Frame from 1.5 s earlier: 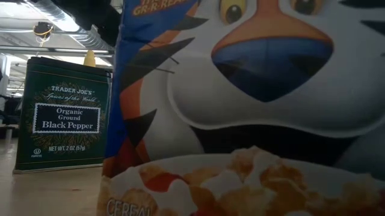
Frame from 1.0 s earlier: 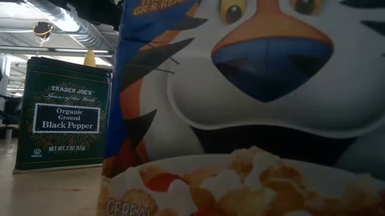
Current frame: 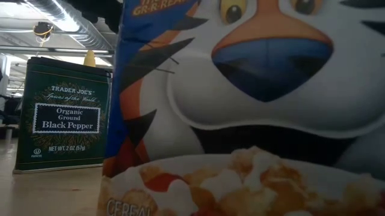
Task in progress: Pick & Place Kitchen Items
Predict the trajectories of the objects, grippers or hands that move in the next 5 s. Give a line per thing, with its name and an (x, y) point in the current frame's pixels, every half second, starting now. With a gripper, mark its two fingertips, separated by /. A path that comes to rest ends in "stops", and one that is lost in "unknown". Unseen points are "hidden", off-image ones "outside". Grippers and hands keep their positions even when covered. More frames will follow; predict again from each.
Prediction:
robot's left gripper: (148, 31)/(135, 19) outside outside outside outside outside outside outside outside outside outside

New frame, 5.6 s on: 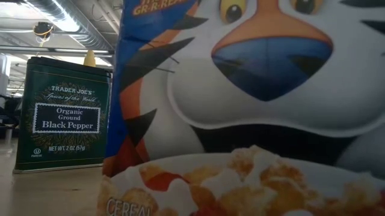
Frosted Flakes cereal box: (259, 87) (259, 87) (259, 87) (259, 87) (259, 87) (259, 87) (259, 87) (258, 86) (256, 75) (241, 31) (207, 0)
robot's left gripper: outside outside outside outside outside (241, 6)/outside (254, 30)/outside (253, 24)/outside (250, 8)/outside outside outside

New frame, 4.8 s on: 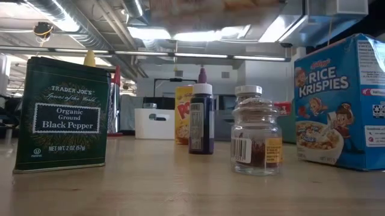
Frosted Flakes cereal box: (215, 0) (196, 0) hidden hidden (202, 0) (202, 0) hidden hidden hidden (253, 0) (273, 0)

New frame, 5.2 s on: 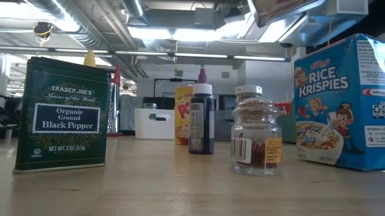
Frosted Flakes cereal box: (286, 0) (295, 6) (304, 12) (311, 38) (306, 62) (294, 80) (291, 92) (289, 103) (288, 109) (288, 114) (288, 117)
robot's right gripper: outside outside outside (313, 26)/(319, 28) (297, 51)/(303, 52) (287, 70)/(292, 71) (284, 83)/(288, 84) (282, 96)/(287, 96) (278, 104)/(282, 104) stops

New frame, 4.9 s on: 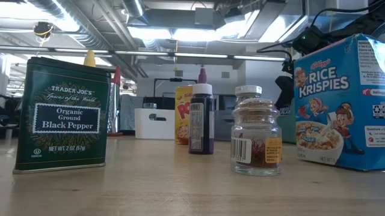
robot's left gripper: outside outside outside outside outside outside (179, 13)/outside (185, 56)/(189, 49) (193, 78)/(198, 73) (200, 88)/(206, 84) (203, 97)/(209, 96)
robot's right gripper: (277, 104)/(285, 104) (272, 90)/(281, 92) outside/(271, 1) outside outside outside outside outside outside outside outside

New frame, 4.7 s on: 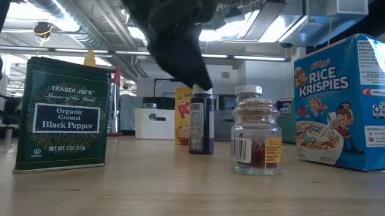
purple food coloring bottle: (202, 116) (201, 116) (201, 116) (206, 68) (212, 43) (213, 59) (218, 77) (219, 86) (218, 100) (213, 106) (211, 109)
robot's left gripper: (202, 93)/(209, 90) (203, 97)/(208, 96) (203, 97)/(206, 96) (207, 47)/(210, 43) (212, 31)/(215, 29) (214, 46)/(216, 43) (215, 78)/(218, 76) (218, 77)/(221, 76) (215, 92)/(218, 91) (213, 99)/(216, 98) (209, 103)/(212, 103)

